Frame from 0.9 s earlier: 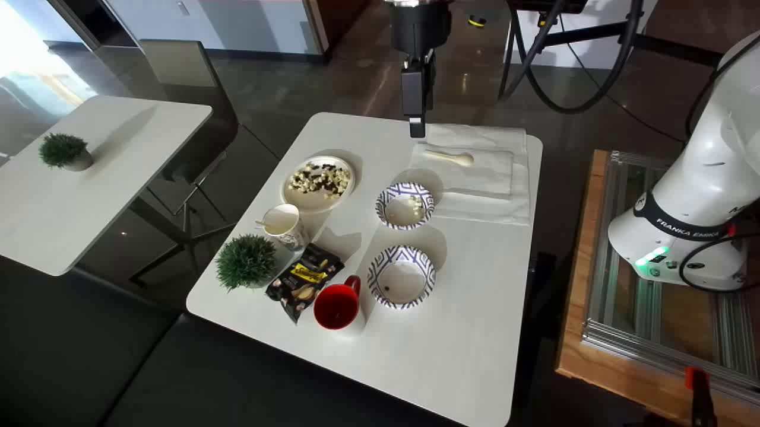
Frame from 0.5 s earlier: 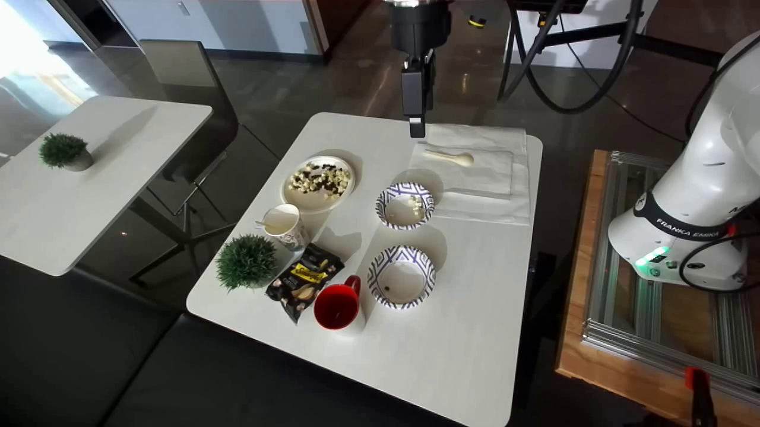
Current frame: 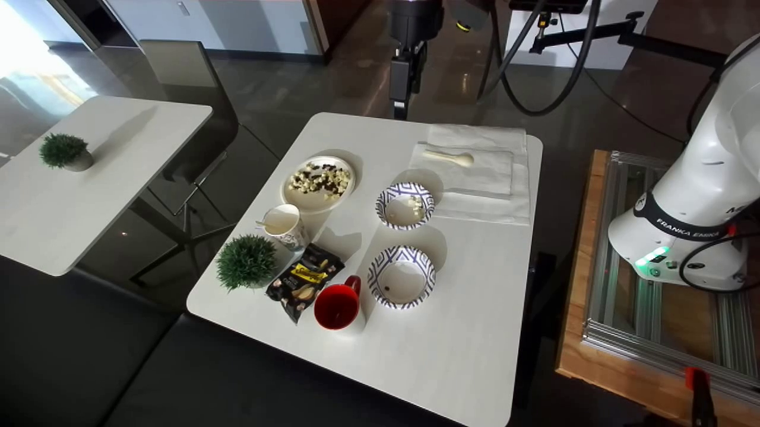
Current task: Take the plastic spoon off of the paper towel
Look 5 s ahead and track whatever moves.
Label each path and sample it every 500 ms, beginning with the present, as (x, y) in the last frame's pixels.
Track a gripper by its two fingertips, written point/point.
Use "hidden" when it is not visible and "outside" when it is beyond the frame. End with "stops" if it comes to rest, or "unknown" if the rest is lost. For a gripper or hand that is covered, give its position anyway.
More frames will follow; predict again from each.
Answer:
gripper: (413, 92)/(401, 116) (429, 83)/(415, 107) (443, 89)/(429, 111) (448, 111)/(438, 132) (451, 132)/(442, 152) (450, 132)/(441, 152) (446, 134)/(437, 154) (442, 138)/(434, 157) (438, 143)/(431, 158) stops

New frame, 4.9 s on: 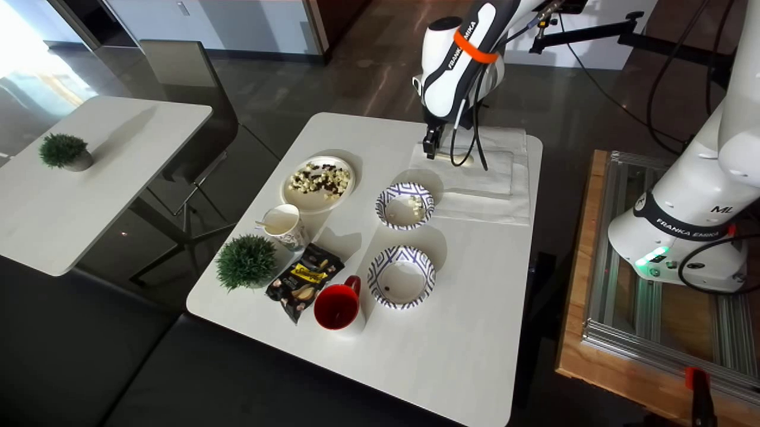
cream plastic spoon: (450, 158) (450, 158) (450, 158) (435, 151) (416, 141) (410, 139) (399, 146) (391, 145) (388, 145) (386, 150) (386, 152)
gripper: (435, 148)/(431, 158) (435, 151)/(432, 159) (433, 154)/(432, 157) (422, 149)/(420, 152) (398, 132)/(397, 134) (394, 132)/(392, 134) (384, 138)/(382, 141) (374, 141)/(372, 143) (372, 142)/(370, 145) (374, 140)/(366, 149) (374, 126)/(356, 143)

